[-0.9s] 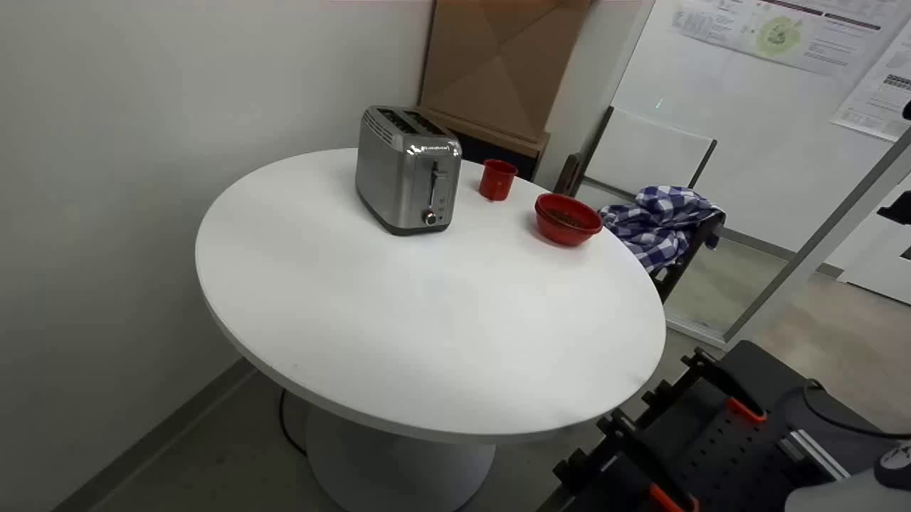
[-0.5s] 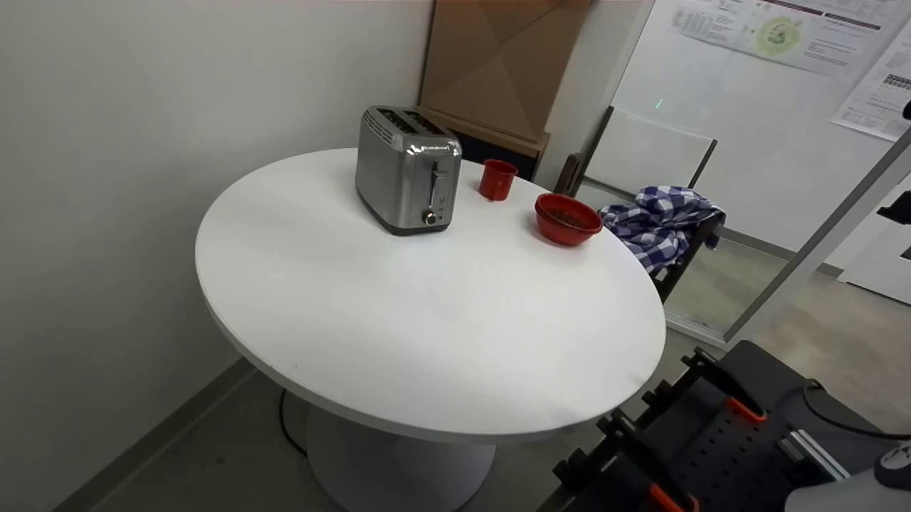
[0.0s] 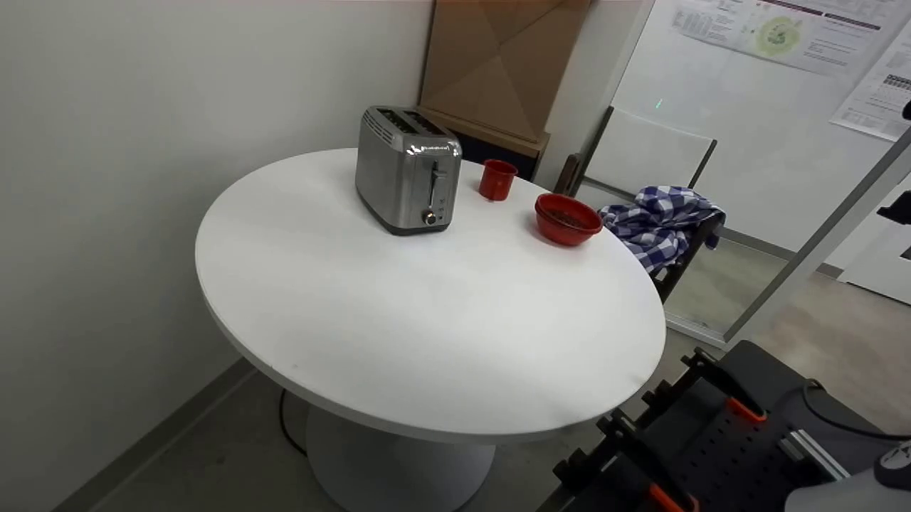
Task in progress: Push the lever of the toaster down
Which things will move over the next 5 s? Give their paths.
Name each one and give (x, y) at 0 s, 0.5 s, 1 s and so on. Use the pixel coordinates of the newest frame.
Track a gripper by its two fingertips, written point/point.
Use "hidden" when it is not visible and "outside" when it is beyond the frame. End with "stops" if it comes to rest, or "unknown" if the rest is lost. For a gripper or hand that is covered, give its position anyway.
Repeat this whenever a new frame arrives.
toaster lever: (440, 172) (440, 172) (440, 172) (440, 172) (440, 172) (440, 172) (440, 173) (438, 179) (435, 193) (433, 203) (433, 202)
gripper: outside (469, 32)/(454, 33) (450, 85)/(450, 85) (450, 119)/(450, 119) (448, 139)/(448, 139) (446, 157)/(446, 157) (440, 166)/(439, 166) (435, 172)/(435, 172) (436, 195)/(436, 195) (434, 207)/(434, 207) (429, 206)/(426, 206)

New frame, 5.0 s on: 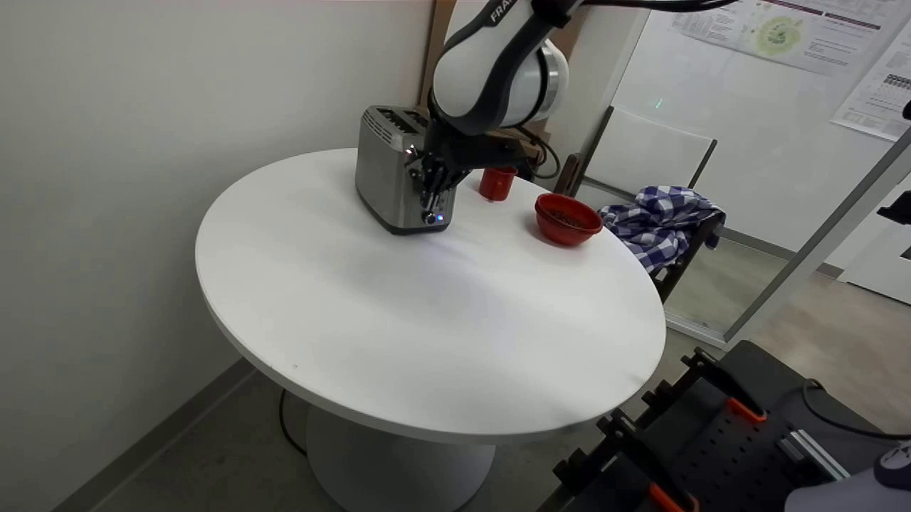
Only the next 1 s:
gripper: (429, 206)/(426, 206) (418, 186)/(387, 177) (523, 131)/(478, 127)

